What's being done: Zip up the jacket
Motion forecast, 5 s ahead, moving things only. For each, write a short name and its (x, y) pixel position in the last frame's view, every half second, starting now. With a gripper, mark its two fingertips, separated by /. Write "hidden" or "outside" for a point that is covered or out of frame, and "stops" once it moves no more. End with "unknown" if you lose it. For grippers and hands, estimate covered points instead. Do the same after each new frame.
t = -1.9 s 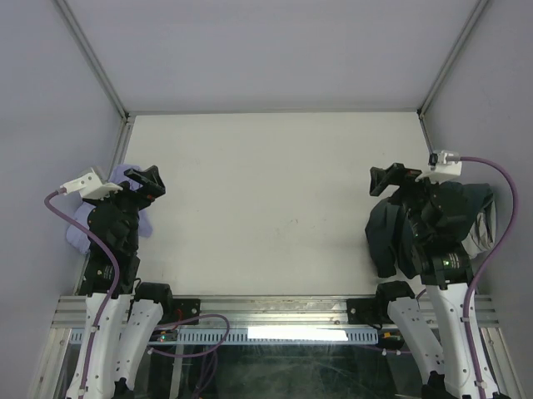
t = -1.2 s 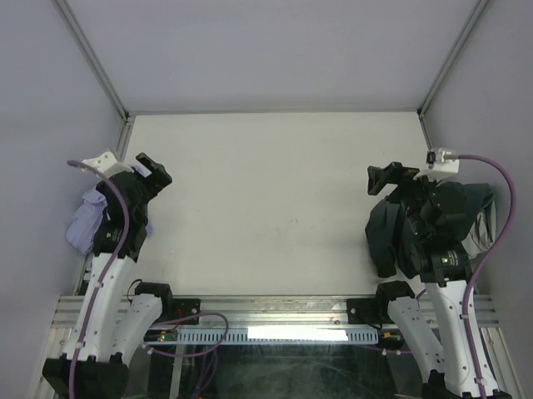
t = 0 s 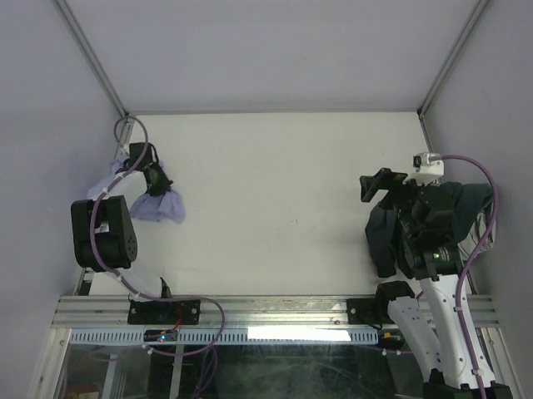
lavender jacket: (135, 192) (247, 161) (297, 186) (296, 183) (290, 166) (283, 150) (262, 158) (257, 180) (260, 187) (261, 184) (265, 186)
robot's left gripper: (167, 190)/(168, 189) (258, 162)/(261, 162) (224, 176)/(244, 171) (231, 163)/(253, 160) (249, 161)/(258, 160) (226, 133)/(226, 133) (191, 103)/(191, 103) (198, 193)/(214, 187) (191, 207)/(210, 192) (191, 197)/(210, 184) (201, 156)/(221, 148)
robot's right gripper: (362, 177)/(392, 179) (356, 177)/(384, 179) (330, 181)/(354, 182) (287, 193)/(311, 191) (284, 198)/(300, 195) (335, 158)/(335, 158) (348, 121)/(349, 121) (350, 166)/(366, 167) (322, 166)/(344, 165) (305, 210)/(324, 206) (254, 252)/(271, 241)

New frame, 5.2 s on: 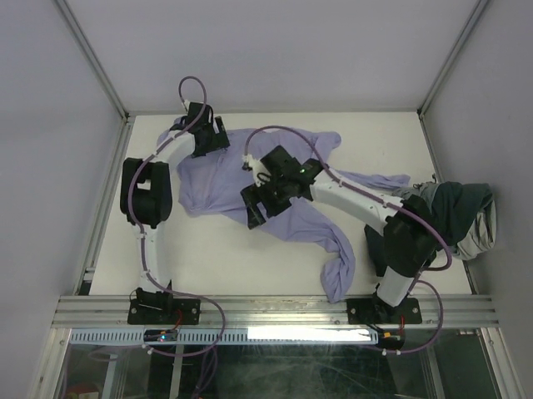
lavender jacket: (266, 187) (266, 187) (265, 185) (258, 179) (258, 187) (257, 196) (257, 196) (251, 193) (236, 192) (233, 193) (243, 191)
robot's left gripper: (203, 153)/(224, 145) (213, 175)/(237, 164) (217, 207)/(234, 199) (215, 161)/(216, 160) (220, 152)/(232, 149) (248, 171)/(271, 168) (280, 203)/(293, 205) (245, 172)/(246, 172) (208, 201)/(209, 201) (210, 199)/(211, 199) (213, 195)/(214, 194)
robot's right gripper: (251, 226)/(268, 215) (312, 151)/(332, 154) (317, 149)/(319, 150) (289, 190)/(289, 190) (246, 229)/(256, 223) (307, 194)/(328, 194) (312, 200)/(335, 203) (307, 193)/(328, 195) (280, 184)/(299, 186) (263, 181)/(276, 187) (285, 171)/(285, 171)

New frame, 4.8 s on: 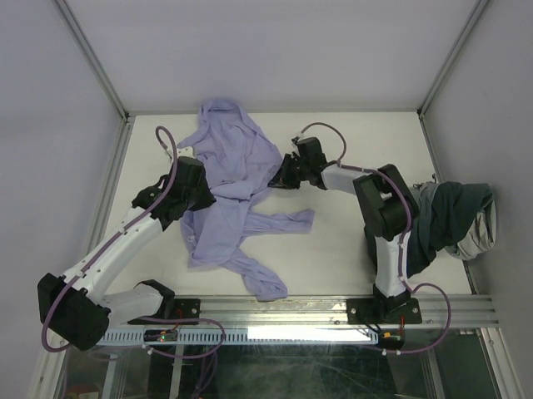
lavender jacket: (233, 193) (258, 187) (276, 185) (267, 186) (258, 187) stops
robot's left gripper: (211, 197)/(212, 197) (209, 186)/(224, 182) (220, 202)/(238, 198) (179, 182)/(196, 176) (184, 167)/(207, 160) (221, 190)/(243, 183) (245, 180)/(267, 174) (263, 158)/(284, 166) (270, 161)/(285, 173) (284, 157)/(284, 157) (271, 124)/(272, 123)
robot's right gripper: (270, 184)/(270, 184) (318, 120)/(318, 120) (348, 116)/(348, 116) (376, 118)/(376, 118) (329, 133)/(329, 133) (277, 168)/(292, 162) (308, 204)/(332, 197) (301, 207)/(324, 199) (301, 208)/(319, 203) (307, 211)/(307, 211) (269, 215)/(269, 215)

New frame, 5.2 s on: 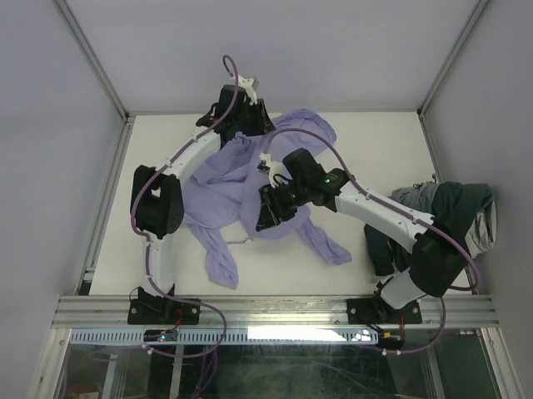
robot's left gripper: (267, 129)/(273, 128) (230, 155)/(251, 150) (164, 201)/(186, 182) (160, 202)/(181, 187) (157, 171)/(181, 171) (172, 161)/(188, 154) (187, 167)/(193, 162) (190, 155)/(190, 154) (185, 87)/(186, 87) (220, 203)/(221, 201) (202, 199)/(213, 190)
robot's right gripper: (257, 228)/(264, 224) (275, 218)/(288, 214) (262, 226)/(275, 220) (261, 225)/(274, 220) (261, 225)/(274, 220) (262, 226)/(276, 221) (263, 226)/(276, 220) (263, 227)/(277, 221) (266, 218)/(280, 213) (268, 217)/(282, 212) (264, 216)/(277, 212)

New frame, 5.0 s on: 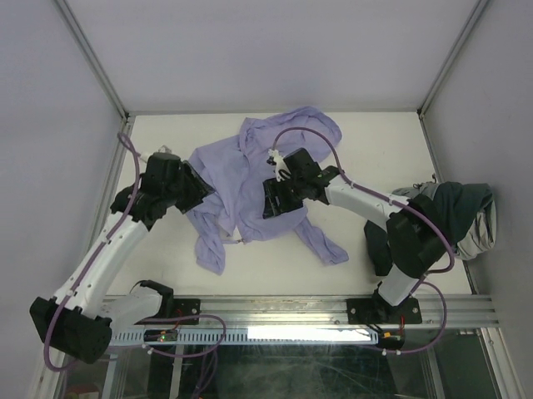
robot's left gripper: (201, 200)/(213, 191) (239, 203)/(244, 201) (230, 232)/(234, 230) (228, 219)/(239, 213) (231, 214)/(242, 207) (232, 214)/(243, 206) (235, 206)/(246, 198) (253, 192)/(262, 183) (263, 194)/(270, 185) (267, 190)/(270, 186) (269, 180)/(270, 179)
robot's right gripper: (264, 216)/(277, 212) (281, 213)/(293, 211) (305, 204)/(318, 205) (284, 218)/(296, 213) (278, 229)/(289, 223) (283, 232)/(291, 227) (283, 223)/(283, 223) (275, 196)/(275, 196) (272, 197)/(272, 197) (270, 196)/(270, 196) (277, 196)/(284, 194)

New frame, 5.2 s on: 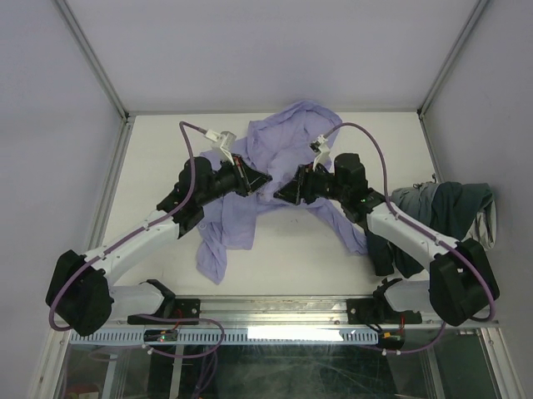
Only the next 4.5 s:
robot's left gripper: (270, 176)/(271, 176) (273, 179)/(274, 179) (274, 179)/(275, 179) (256, 181)/(269, 187) (256, 198)/(268, 205) (263, 199)/(268, 202) (267, 204)/(268, 204) (260, 211)/(265, 214) (243, 217)/(259, 220) (235, 229)/(252, 232)
robot's right gripper: (274, 194)/(282, 191) (268, 197)/(275, 192) (269, 195)/(269, 195) (269, 195)/(269, 195) (268, 191)/(268, 191) (268, 190)/(268, 190) (267, 185)/(267, 185) (269, 182)/(269, 182) (281, 197)/(281, 197) (283, 201)/(283, 201)

